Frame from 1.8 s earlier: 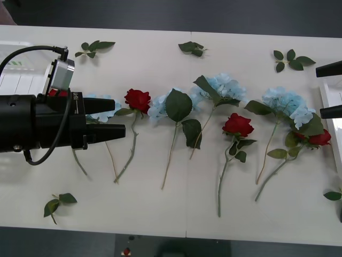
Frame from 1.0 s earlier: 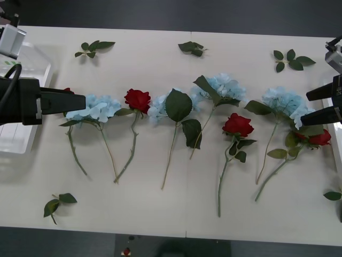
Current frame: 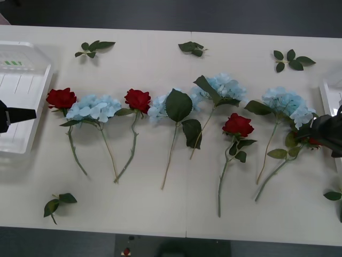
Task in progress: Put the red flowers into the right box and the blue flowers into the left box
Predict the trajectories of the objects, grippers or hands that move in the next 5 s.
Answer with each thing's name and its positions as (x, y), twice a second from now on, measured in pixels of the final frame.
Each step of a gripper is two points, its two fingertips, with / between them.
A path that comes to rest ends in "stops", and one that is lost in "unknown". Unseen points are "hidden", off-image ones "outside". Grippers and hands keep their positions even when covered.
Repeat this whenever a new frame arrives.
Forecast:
red rose: (67, 126) (67, 126) (67, 126) (67, 126) (67, 126) (67, 126) (67, 126) (68, 126) (67, 126) (66, 119) (64, 100)
red rose with leaves: (295, 157) (295, 157) (295, 157) (295, 157) (295, 157) (295, 157) (295, 159) (296, 158) (314, 159) (338, 165) hidden
left gripper: (36, 114)/(33, 113) (35, 117)/(32, 116) (45, 116)/(42, 114) (54, 115)/(53, 112) (64, 115)/(62, 111) (71, 116)/(70, 111) (74, 117)/(73, 111) (73, 120)/(73, 112) (70, 122)/(71, 115) (68, 113)/(69, 110) (67, 93)/(67, 90)
right gripper: (298, 132)/(296, 136) (304, 140)/(301, 143) (293, 146)/(296, 151) (283, 152)/(291, 159) (272, 154)/(289, 164) (270, 155)/(289, 165) (280, 158)/(289, 165) (288, 158)/(292, 162) (291, 156)/(294, 159) outside outside

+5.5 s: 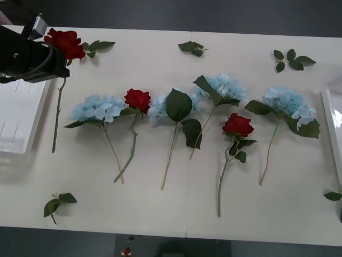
red rose: (63, 82) (110, 67) (157, 52) (214, 39) (256, 28) (262, 19) (261, 18) (261, 17) (259, 17) (256, 20) (256, 23)
left gripper: (67, 72)/(66, 70) (114, 61)/(113, 59) (162, 50)/(161, 48) (215, 34)/(213, 32) (252, 18)/(250, 15) (258, 10)/(256, 7) (257, 9)/(255, 7) (257, 9)/(255, 6) (256, 10)/(254, 7) (261, 7)/(249, 9) (261, 7)/(249, 9)
right gripper: outside outside outside outside outside (329, 50)/(324, 58) (299, 46)/(295, 57) (269, 45)/(267, 56) (261, 49)/(261, 53) (261, 49)/(261, 53) (263, 52)/(263, 56)

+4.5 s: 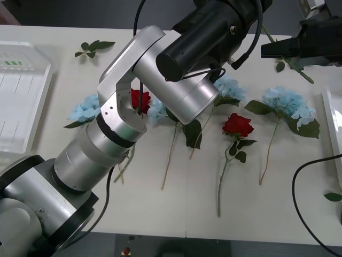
red rose: (256, 20) (256, 23) (312, 16) hidden hidden hidden (339, 103) (339, 104) (339, 104) hidden hidden
blue hydrangea: (99, 127) (99, 127) (99, 127) (99, 127) (99, 127) (99, 127) (99, 127) (102, 126) (105, 124) (103, 125) (99, 119)
left gripper: (261, 7)/(249, 9) (261, 7)/(249, 9) (209, 7)/(200, 13) (157, 34)/(151, 39) (118, 85)/(113, 86) (106, 116)/(102, 114) (106, 131)/(104, 126) (113, 125)/(105, 122) (120, 122)/(106, 122) (111, 125)/(106, 123) (102, 119)/(99, 117)
right gripper: (261, 49)/(261, 53) (263, 52)/(263, 56) outside outside outside outside outside outside outside (285, 117)/(294, 121) (270, 126)/(283, 128)

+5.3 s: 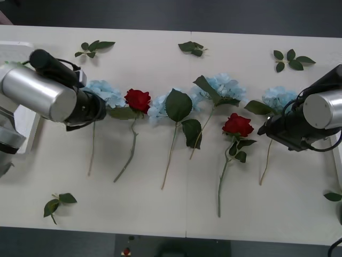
blue hydrangea: (96, 115) (34, 85) (5, 80) (7, 105) (7, 105) (7, 106) (7, 106) (7, 106) hidden hidden (7, 106)
blue hydrangea: (281, 123) (281, 123) (281, 123) (281, 119) (274, 93) (265, 66) (247, 40) (235, 21) (220, 21) (213, 23) (213, 23)
left gripper: (97, 114)/(94, 112) (42, 87)/(40, 85) outside outside outside (72, 68)/(66, 69) (110, 77)/(102, 78) (112, 80)/(103, 81) (164, 84)/(152, 85) (207, 86)/(194, 87) (223, 81)/(213, 82)
right gripper: (258, 133)/(274, 134) (256, 135)/(274, 136) (267, 137)/(274, 138) (271, 133)/(274, 134) (266, 114)/(267, 116) (258, 93)/(258, 96) (238, 67)/(238, 70) (224, 28)/(224, 31) (209, 26)/(209, 29) (202, 28)/(202, 31) (203, 28)/(203, 31)

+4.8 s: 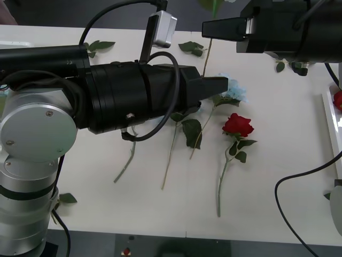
blue hydrangea: (213, 23) (214, 22) (198, 24) (120, 26) (26, 40) hidden hidden (22, 100) (31, 110) stops
left gripper: (228, 84)/(213, 86) (215, 76)/(212, 77) (196, 79)/(193, 80) (117, 80)/(114, 81) outside outside outside outside outside outside outside
right gripper: (203, 28)/(203, 31) (203, 28)/(203, 31) (203, 25)/(202, 33) (203, 25)/(202, 34) (204, 25)/(205, 35) (221, 43)/(234, 59) (235, 73)/(261, 90) (234, 117)/(265, 127) (228, 142)/(252, 144) (220, 147)/(245, 148) (213, 152)/(238, 153)

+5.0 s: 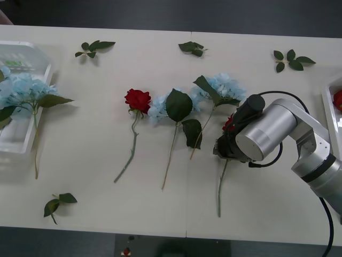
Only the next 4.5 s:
red rose with leaves: (234, 155) (234, 155) (238, 156) (274, 133) (311, 111) (337, 148) hidden hidden hidden hidden
red rose: (134, 128) (134, 128) (134, 128) (134, 128) (134, 128) (134, 128) (133, 128) (133, 127) (139, 118) (173, 86)
left gripper: outside (53, 84)/(49, 82) (117, 95)/(111, 93) (129, 105)/(120, 103) (140, 115)/(130, 113) (146, 121)/(132, 120) (143, 121)/(131, 120) (136, 120)/(132, 119) (142, 113)/(138, 111) (176, 81)/(172, 80)
right gripper: (213, 152)/(238, 153) (219, 154)/(238, 154) (231, 153)/(235, 153) (269, 129)/(273, 130) (307, 105)/(310, 107) outside outside outside outside outside

